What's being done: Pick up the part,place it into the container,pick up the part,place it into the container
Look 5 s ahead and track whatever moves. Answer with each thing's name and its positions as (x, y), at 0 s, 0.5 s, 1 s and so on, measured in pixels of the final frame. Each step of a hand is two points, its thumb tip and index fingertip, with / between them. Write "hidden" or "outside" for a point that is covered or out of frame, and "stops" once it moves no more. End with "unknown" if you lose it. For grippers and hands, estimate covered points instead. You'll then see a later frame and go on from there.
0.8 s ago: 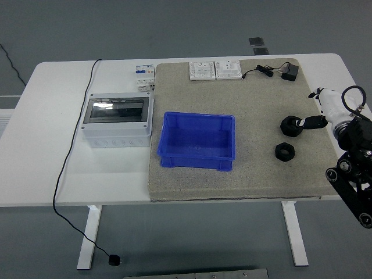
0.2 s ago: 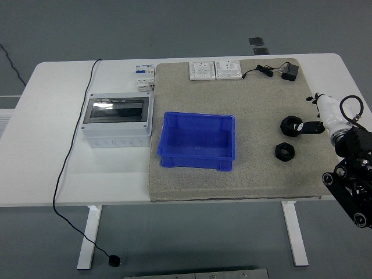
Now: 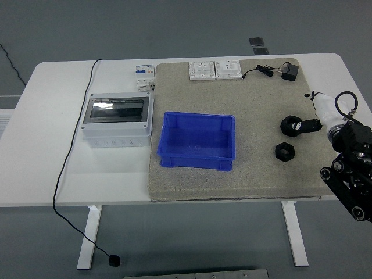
large black hex nut: (292, 126) (292, 126) (292, 126) (291, 126) (286, 117) (243, 108) (204, 114) (207, 133) (201, 139) (183, 133) (180, 132)
white and black robot hand: (293, 126)/(305, 96) (287, 131)/(297, 103) (282, 136)/(293, 111) (283, 137)/(290, 115) (281, 127)/(286, 105) (240, 121)/(239, 96) (205, 129)/(197, 102) (211, 145)/(199, 118) (211, 148)/(200, 113) (249, 141)/(247, 105) (283, 148)/(286, 117)

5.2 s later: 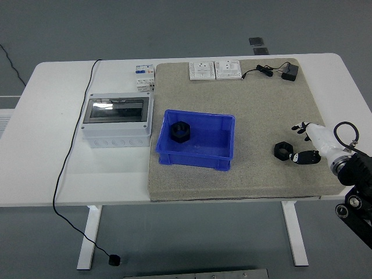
small black hex nut: (284, 151) (284, 151) (284, 151) (287, 152) (234, 108) (186, 127) (195, 140) (193, 145) stops
white and black robot hand: (289, 156)/(292, 128) (281, 159)/(285, 132) (276, 163)/(278, 140) (281, 160)/(280, 141) (231, 121)/(228, 96) (183, 138)/(178, 116) (194, 144)/(185, 116) (214, 126)/(212, 98) (285, 98)/(294, 85) (327, 87)/(331, 83) (345, 103)/(341, 87)

